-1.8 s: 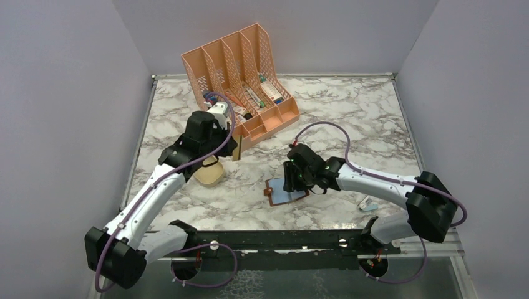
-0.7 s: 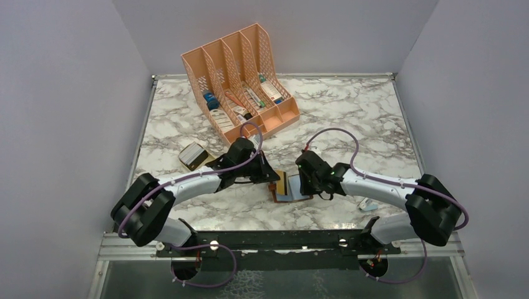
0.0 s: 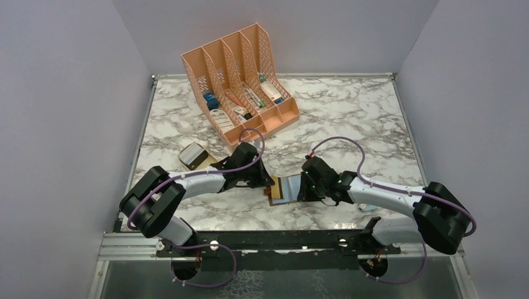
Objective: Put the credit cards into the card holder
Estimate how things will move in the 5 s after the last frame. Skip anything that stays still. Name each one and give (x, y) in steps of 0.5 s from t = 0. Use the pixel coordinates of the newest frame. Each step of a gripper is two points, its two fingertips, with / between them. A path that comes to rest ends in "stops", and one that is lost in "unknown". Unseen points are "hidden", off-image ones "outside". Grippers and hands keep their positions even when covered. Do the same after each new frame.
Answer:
gold card with black stripe: (276, 188) (280, 187) (284, 187) (285, 189) (287, 190) (288, 190) (289, 190) (290, 188) stops
robot's left gripper: (274, 182)/(274, 182) (280, 180)/(280, 180) (283, 182)/(283, 182) (284, 184)/(284, 184) (286, 186)/(286, 186) (288, 187)/(288, 187) (288, 185)/(288, 185) (289, 183)/(289, 183) (290, 180)/(290, 180) stops
robot's right gripper: (298, 197)/(303, 197) (300, 186)/(304, 186) (302, 189)/(306, 188) (306, 194)/(310, 194) (306, 194)/(310, 193) (306, 193)/(310, 193) (306, 193)/(310, 193) (308, 183)/(314, 183) (312, 189)/(317, 189) stops

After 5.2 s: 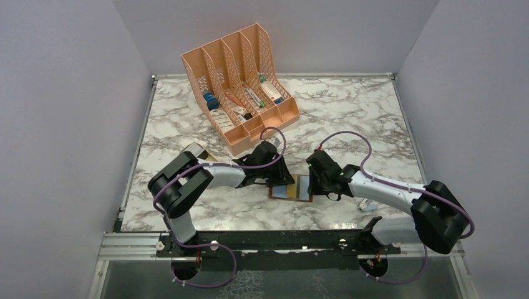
robot's left gripper: (290, 182)/(294, 181) (286, 182)/(293, 180) (293, 188)/(297, 187) (293, 188)/(299, 186) (292, 186)/(302, 184) (284, 181)/(298, 178) (261, 154)/(276, 155) (214, 142)/(228, 148) (198, 143)/(209, 150) (199, 149)/(208, 157) (194, 150)/(202, 157)
robot's right gripper: (309, 190)/(314, 190) (308, 189)/(312, 189) (307, 191)/(310, 191) (306, 191)/(310, 191) (304, 187)/(310, 188) (300, 184)/(312, 185) (293, 183)/(304, 183) (289, 181)/(299, 181) (288, 180)/(298, 180) stops

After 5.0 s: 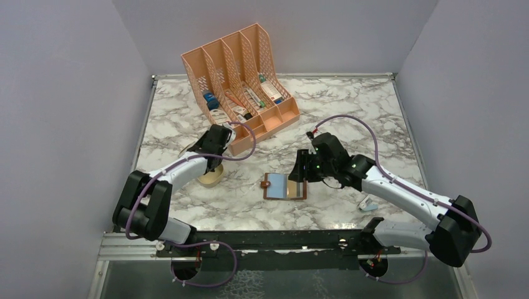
black card: hidden hidden hidden hidden hidden (223, 145) (242, 162) (259, 175) (265, 178) (266, 179) (273, 178)
robot's left gripper: (194, 150)/(202, 156) (193, 150)/(200, 155) (195, 151)/(199, 154) (197, 151)/(199, 153) (201, 152)/(201, 152) (211, 142)/(211, 142) (245, 153)/(245, 153) (258, 170)/(258, 170) (262, 172)/(262, 172) (262, 173)/(262, 173) (255, 172)/(260, 172)
robot's right gripper: (289, 177)/(299, 177) (290, 179)/(300, 178) (290, 179)/(300, 178) (290, 179)/(300, 178) (290, 178)/(299, 178) (285, 177)/(293, 176) (275, 172)/(281, 170) (275, 175)/(277, 173) (271, 176)/(275, 175) (272, 173)/(273, 173) (277, 173)/(278, 173)

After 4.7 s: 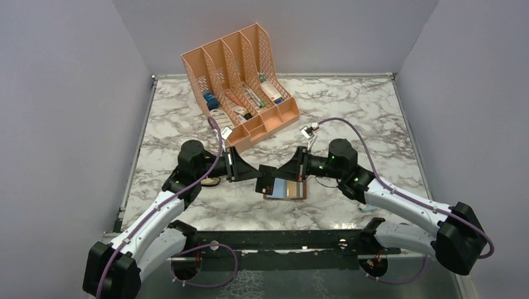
black card: (266, 179) (278, 177) (289, 175) (291, 177) (292, 179) (290, 183) (289, 185) (288, 187) stops
robot's left gripper: (261, 173)/(262, 173) (251, 173)/(257, 173) (257, 184)/(262, 185) (260, 192)/(262, 192) (263, 196)/(264, 196) (263, 197)/(264, 197) stops
robot's right gripper: (272, 174)/(273, 173) (279, 172)/(280, 172) (293, 169)/(294, 169) (296, 169)/(297, 170) (295, 172)/(296, 172) (295, 178)/(296, 178) (293, 181)/(294, 181) (292, 182)/(293, 182) (290, 180)/(291, 181) stops

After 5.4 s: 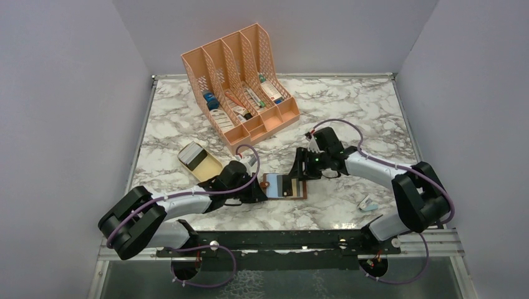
robot's left gripper: (266, 198)/(267, 198) (264, 196)/(265, 196) (264, 197)/(264, 197) (264, 196)/(265, 196) (264, 196)/(265, 196) (264, 196)/(265, 196) (261, 195)/(264, 195) (264, 184)/(274, 183) (273, 180)/(284, 180) (270, 181)/(281, 181) (268, 183)/(280, 183)
robot's right gripper: (288, 177)/(299, 179) (283, 184)/(293, 186) (277, 185)/(287, 187) (278, 183)/(289, 185) (276, 183)/(286, 184) (273, 183)/(281, 184) (280, 184)/(287, 185) (284, 182)/(287, 182) stops

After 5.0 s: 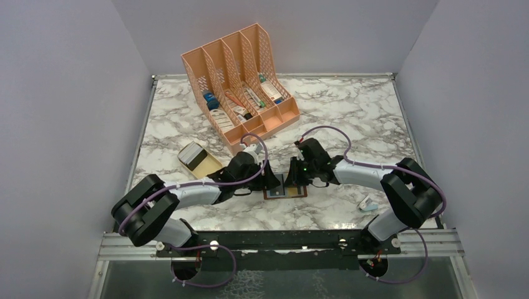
robot's left gripper: (268, 183)/(280, 183) (269, 179)/(281, 179) (267, 178)/(279, 178) (268, 175)/(280, 175) (269, 175)/(281, 175) (269, 175)/(281, 175) (271, 171)/(283, 171) (270, 174)/(282, 174) (269, 176)/(282, 176) stops

